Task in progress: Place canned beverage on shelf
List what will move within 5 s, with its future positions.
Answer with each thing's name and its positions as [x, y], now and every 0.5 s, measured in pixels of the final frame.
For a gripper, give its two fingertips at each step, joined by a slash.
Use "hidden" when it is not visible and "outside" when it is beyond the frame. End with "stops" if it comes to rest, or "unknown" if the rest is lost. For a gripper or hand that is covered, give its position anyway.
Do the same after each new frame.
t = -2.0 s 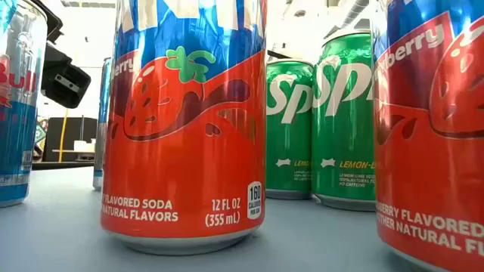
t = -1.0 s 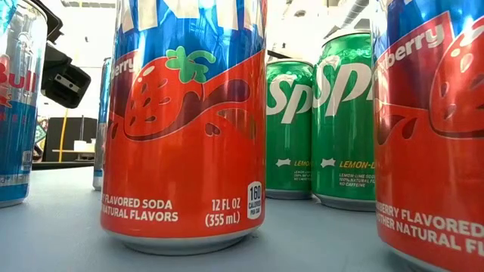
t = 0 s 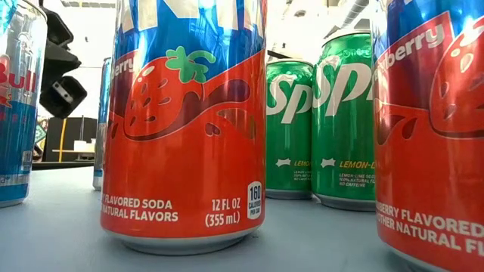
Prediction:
black robot gripper: [81, 63]/[70, 49] [93, 48]/[85, 35] [105, 33]/[99, 21] [114, 21]/[110, 10] outside outside outside outside outside outside outside

